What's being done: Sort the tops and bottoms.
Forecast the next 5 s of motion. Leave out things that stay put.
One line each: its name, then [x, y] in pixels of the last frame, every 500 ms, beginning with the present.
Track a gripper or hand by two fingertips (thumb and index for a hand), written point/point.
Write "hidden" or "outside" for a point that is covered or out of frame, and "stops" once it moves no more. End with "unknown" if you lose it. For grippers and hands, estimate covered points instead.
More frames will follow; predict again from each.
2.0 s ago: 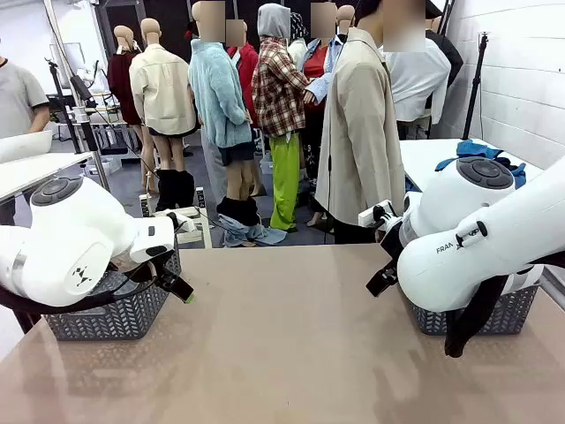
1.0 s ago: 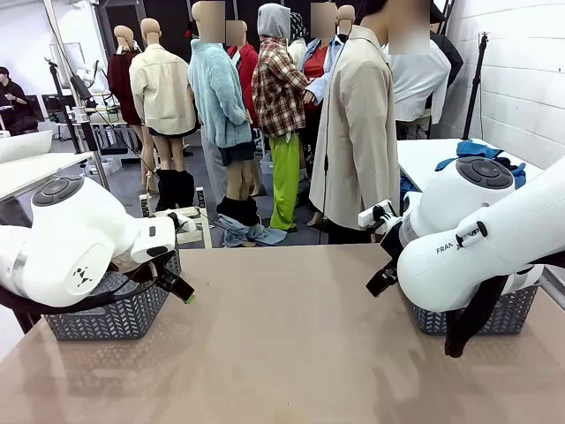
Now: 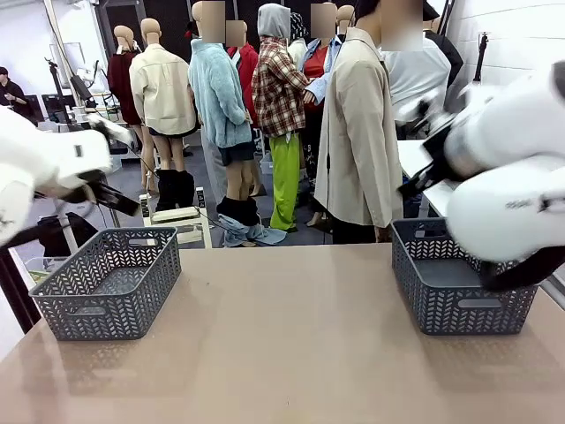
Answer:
white perforated plastic basket: hidden [478, 180] [473, 180] [451, 176] [428, 173] [350, 187] [303, 213] [291, 245] [277, 243] [275, 269] [274, 232]
blue polo shirt: hidden [487, 175] [482, 174] [454, 172] [427, 170] [341, 184] [292, 207] [281, 246] [267, 253] [270, 276] [269, 272]
dark navy garment: hidden [486, 167] [481, 166] [456, 163] [431, 160] [346, 174] [298, 198] [281, 245] [282, 246] [282, 297] [282, 291]
crumpled blue garment: hidden [473, 157] [469, 156] [448, 151] [428, 147] [346, 159] [302, 181] [290, 217] [275, 287] [273, 321] [274, 321]
hand on the left: [388, 238]/[385, 249] [432, 198]/[435, 206] [484, 177]/[490, 183] [448, 172]/[449, 181] [411, 167]/[408, 178] [305, 178]/[300, 188] [256, 192]/[251, 204] [238, 220]/[230, 235] [237, 205]/[219, 225] [212, 286]/[204, 279] [206, 254]/[200, 247]
hand on the right: outside outside outside outside [402, 131]/[411, 140] [380, 159]/[388, 168] [350, 190]/[353, 204] [341, 200]/[350, 231] [333, 205]/[340, 231] [323, 254]/[340, 272] [326, 203]/[340, 236]
robot's left gripper: [142, 213]/[109, 195] [39, 225]/outside outside outside stops
robot's right gripper: [432, 176]/[397, 199] outside/[543, 140] outside outside stops

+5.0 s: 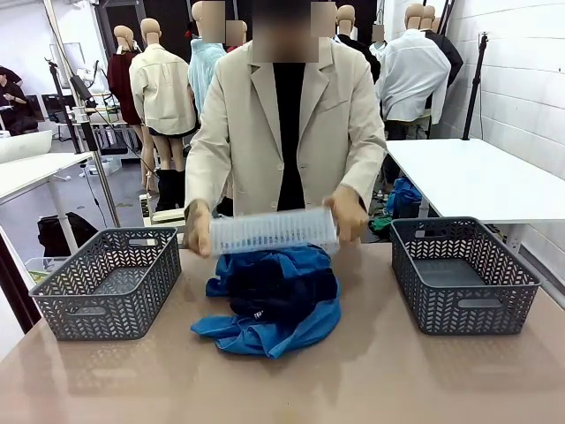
white perforated plastic basket: [274, 232] [276, 194] [270, 182] [273, 189] [288, 190] [350, 186] [442, 180] [472, 183] stops
blue polo shirt: [269, 272] [269, 264] [269, 260] stops
hand on the left: [206, 254]/[200, 247] [219, 167]/[217, 190] [224, 162]/[218, 176] [231, 172]/[221, 183] [240, 179]/[235, 193] [318, 183]/[321, 197] [443, 189]/[453, 198] [463, 192]/[473, 200] [383, 208]/[386, 217] [317, 223]/[317, 232] [252, 239]/[249, 247]
hand on the right: [326, 203]/[340, 236] [337, 149]/[338, 178] [326, 153]/[329, 173] [321, 165]/[329, 178] [328, 162]/[335, 177] [369, 163]/[378, 173] [431, 169]/[445, 170] [445, 168]/[458, 168] [407, 179]/[415, 177] [379, 206]/[386, 208] [351, 232]/[357, 240]

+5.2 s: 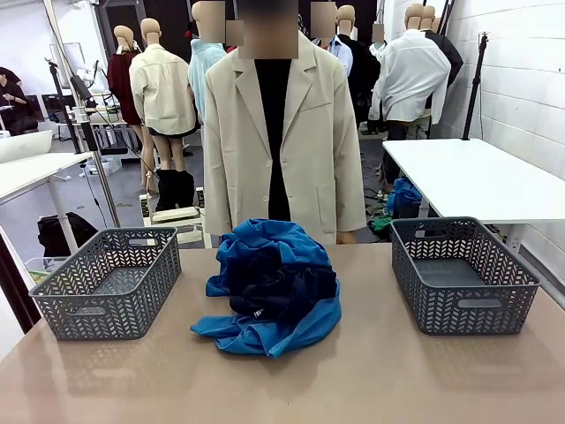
robot's left gripper: outside outside [53, 155]/[18, 137] [145, 170]/[123, 147] [138, 161]/[115, 138] [222, 190]/[209, 167] [244, 218]/[237, 196] [250, 231]/[246, 212] [253, 233]/[248, 213] [251, 229]/[245, 211] [251, 237]/[247, 221]

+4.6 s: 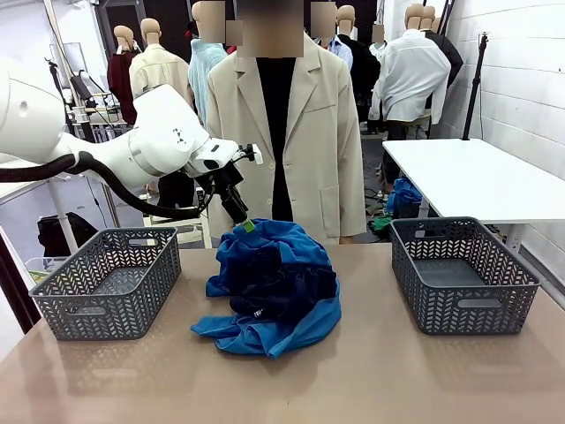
blue polo shirt: [269, 259] [269, 258] [269, 257] [269, 255] [264, 232] [256, 185] [248, 138] [240, 117] [237, 117] [245, 133] [243, 129]
hand on the left: [229, 246]/[224, 254] [229, 246]/[224, 254] [228, 246]/[224, 254] [228, 246]/[223, 254] [228, 246]/[223, 254] outside outside outside outside [115, 164]/[99, 166] [116, 168]/[100, 172]
robot's left gripper: [252, 230]/[247, 212] [251, 238]/[247, 223] [254, 234]/[252, 226] [252, 231]/[252, 229] [244, 189]/[244, 187] [200, 26]/[198, 23] outside outside outside outside outside

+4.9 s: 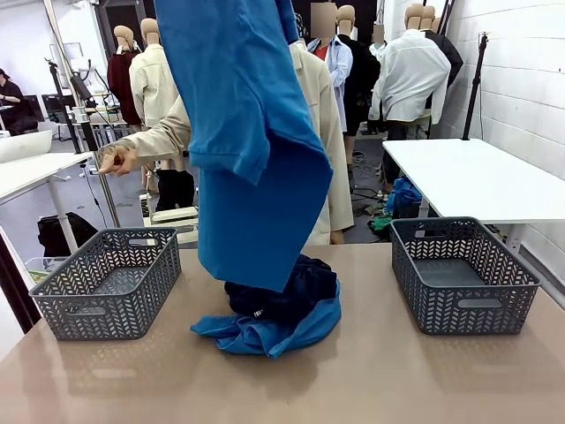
blue polo shirt: [245, 129] [237, 129] [229, 129] [221, 129] [213, 130] [205, 130] [180, 139] [144, 153] [108, 168] [104, 173] [109, 200]
hand on the left: [116, 168]/[99, 172] [119, 167]/[104, 172] [123, 167]/[108, 172] [127, 166]/[113, 172] [131, 166]/[118, 172] [134, 165]/[123, 171] [138, 165]/[126, 171] [140, 164]/[129, 171] stops
robot's left gripper: outside outside outside outside outside outside outside outside [49, 31]/[45, 28] [49, 29]/[45, 26] [55, 94]/[52, 92]

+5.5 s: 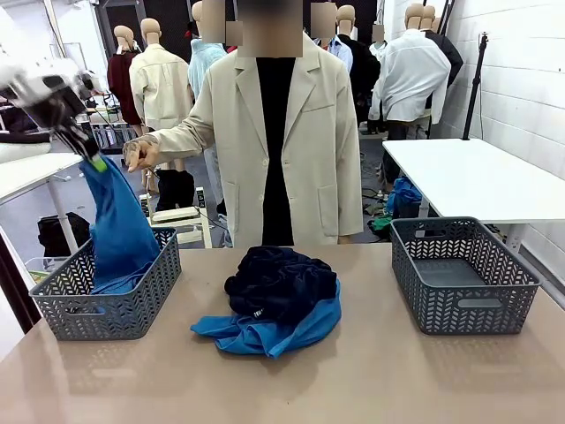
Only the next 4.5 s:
blue polo shirt: [121, 242] [124, 263] [123, 269] [121, 271] stops
hand on the left: [140, 163]/[129, 171] [142, 163]/[130, 171] [142, 164]/[131, 172] [141, 164]/[130, 172] [140, 164]/[129, 171] [140, 165]/[128, 172] [178, 204]/[167, 212] [220, 242]/[212, 249] [230, 245]/[222, 253] [230, 245]/[224, 253]
robot's left gripper: [100, 165]/[98, 165] [111, 227]/[109, 227] [111, 253]/[110, 253] [108, 229]/[100, 227] [79, 194]/[59, 186] [42, 168]/[16, 155] [47, 176]/[22, 163] outside outside outside
robot's right gripper: outside outside outside outside outside outside outside outside [502, 86]/[458, 106] [376, 148]/[354, 172]

